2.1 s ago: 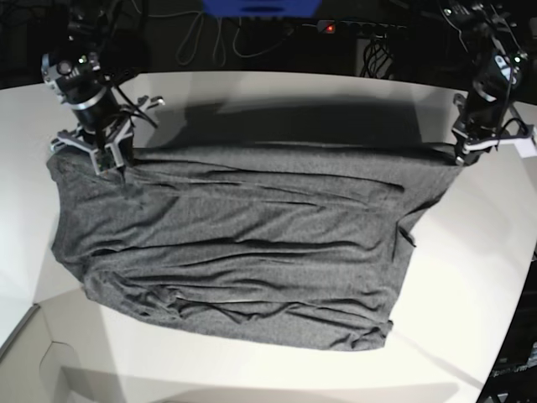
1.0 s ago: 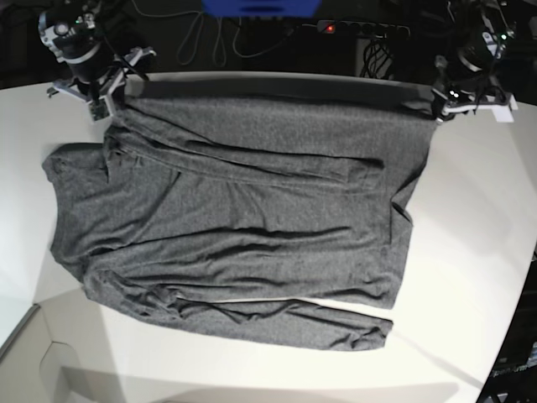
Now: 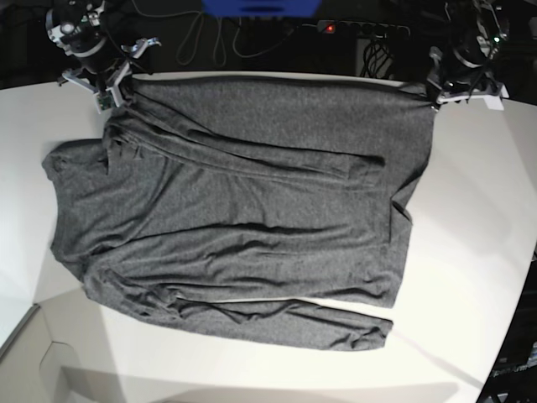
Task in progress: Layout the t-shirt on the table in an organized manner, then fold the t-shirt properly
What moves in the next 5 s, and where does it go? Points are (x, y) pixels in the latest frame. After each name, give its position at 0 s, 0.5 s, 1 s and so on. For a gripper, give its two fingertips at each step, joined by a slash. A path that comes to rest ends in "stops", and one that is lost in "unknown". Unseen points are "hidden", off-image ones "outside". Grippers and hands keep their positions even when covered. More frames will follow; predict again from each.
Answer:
robot's left gripper: (438, 98)/(435, 103) (451, 108)/(442, 119) (448, 139)/(441, 151) (395, 170)/(385, 182) (384, 166)/(375, 179) (380, 170)/(379, 171) (412, 167)/(411, 168) (453, 115)/(452, 116) (463, 107)/(462, 108) (445, 112)/(440, 120) (448, 91)/(432, 115)
robot's right gripper: (128, 89)/(127, 89) (130, 92)/(115, 97) (123, 95)/(99, 102) (110, 107)/(86, 112) (110, 107)/(86, 112) (110, 107)/(86, 111) (111, 107)/(87, 112) (106, 113)/(82, 117) (110, 116)/(86, 120) (119, 115)/(93, 119) (122, 115)/(94, 119)

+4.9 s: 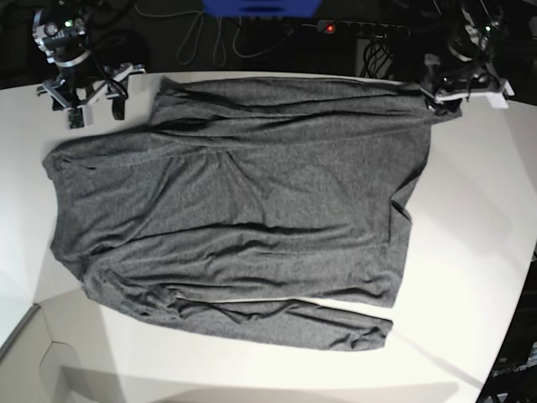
grey long-sleeved t-shirt: (250, 207) (250, 207) (250, 207) (250, 208) (250, 208) (249, 211) (246, 217) (244, 222) (243, 227) (242, 231) (242, 233)
robot's left gripper: (449, 93)/(435, 114) (430, 90)/(412, 115) (431, 102)/(413, 127) (421, 110)/(415, 120) (416, 118)/(415, 120) (416, 118)/(415, 119) (416, 116)/(415, 118) (432, 155)/(431, 156) (431, 189)/(430, 190) (420, 218)/(419, 220) (412, 221)/(411, 223)
robot's right gripper: (120, 115)/(92, 119) (126, 115)/(98, 120) (125, 115)/(97, 120) (140, 111)/(111, 117) (162, 101)/(134, 108) (177, 102)/(149, 111) (177, 99)/(165, 103) (150, 134)/(148, 135) (148, 180)/(145, 181) (159, 197)/(157, 197) (158, 209)/(155, 210)

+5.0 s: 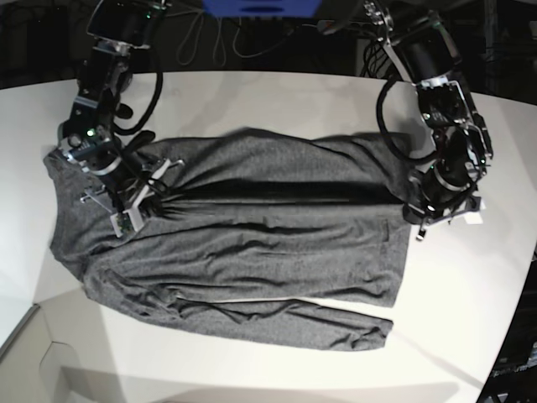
grey long-sleeved t-shirt: (242, 233) (243, 233) (243, 233) (243, 234) (240, 237) (237, 240) (246, 238) (265, 229) (267, 222) (263, 214) (264, 212)
robot's left gripper: (412, 221)/(411, 223) (412, 218)/(402, 240) (408, 170)/(396, 195) (397, 138)/(385, 163) (392, 179)/(385, 204) (391, 202)/(387, 215) (400, 189)/(400, 191) (441, 168)/(440, 170) (458, 178)/(458, 180) (457, 167)/(456, 168) (449, 135)/(442, 151)
robot's right gripper: (158, 209)/(155, 210) (107, 219)/(79, 223) (80, 201)/(53, 201) (88, 197)/(61, 199) (89, 196)/(61, 197) (88, 194)/(60, 195) (88, 189)/(61, 190) (130, 154)/(103, 158) (122, 132)/(95, 136) (110, 102)/(83, 108) (102, 116)/(73, 122)

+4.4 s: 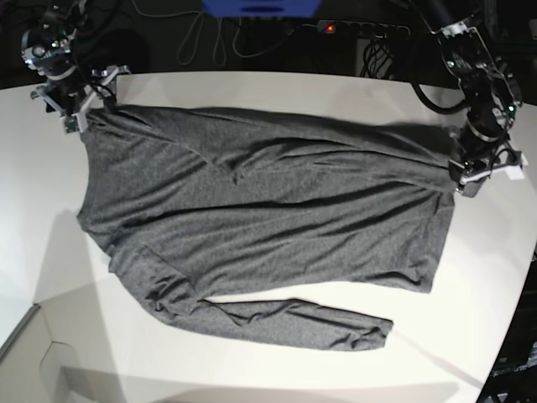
robot's left gripper: (459, 175)/(458, 177) (452, 141)/(448, 150) (459, 145)/(450, 164) (469, 224)/(460, 244) (457, 273)/(438, 285) (427, 277)/(407, 284) (420, 270)/(406, 275) (414, 271)/(413, 271) (414, 269)/(413, 270) (410, 273)/(409, 273) (436, 271)/(435, 272)
robot's right gripper: (110, 106)/(83, 112) (104, 109)/(76, 116) (98, 138)/(69, 144) (106, 194)/(75, 200) (113, 216)/(84, 223) (116, 234)/(87, 240) (154, 283)/(129, 290) (147, 290)/(124, 293) (131, 272)/(108, 273) (124, 278)/(122, 278) (103, 276)/(102, 276)

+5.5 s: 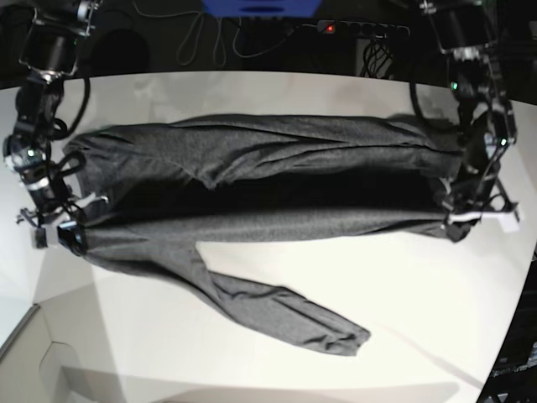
grey long-sleeved t-shirt: (257, 203) (253, 192) (253, 190) (254, 188) (254, 188) (254, 188) (254, 188) (257, 184) (262, 176) (264, 172) (264, 170)
robot's left gripper: (453, 240)/(453, 241) (456, 190)/(456, 191) (450, 169)/(449, 170) (449, 162)/(438, 174) (450, 162)/(438, 175) (450, 162)/(439, 175) (450, 162)/(439, 175) (454, 183)/(442, 195) (461, 202)/(453, 216) (407, 211)/(392, 235) (367, 213)/(349, 235)
robot's right gripper: (85, 252)/(83, 252) (98, 194)/(97, 195) (105, 168)/(104, 168) (86, 174)/(66, 178) (138, 244)/(108, 254) (182, 280)/(157, 284) (180, 271)/(173, 272) (191, 285)/(190, 285) (248, 214)/(247, 215) (301, 134)/(300, 135) (299, 111)/(287, 123)

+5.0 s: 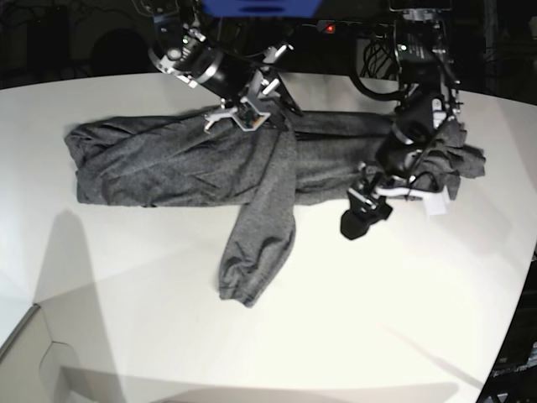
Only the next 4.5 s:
grey long-sleeved t-shirt: (264, 170) (264, 168) (264, 168) (264, 168) (264, 167) (265, 164) (270, 158) stops
robot's left gripper: (367, 213)/(349, 235) (269, 277)/(232, 287) (257, 279)/(218, 273) (240, 261)/(204, 244) (249, 263)/(246, 262) (277, 292)/(276, 292) (412, 227)/(411, 227) (441, 206)/(441, 207) (463, 186)/(462, 187) (452, 155)/(448, 161)
robot's right gripper: (299, 111)/(287, 123) (238, 123)/(214, 139) (220, 136)/(195, 153) (218, 142)/(194, 159) (216, 143)/(191, 160) (187, 159)/(162, 174) (178, 168)/(152, 181) stops

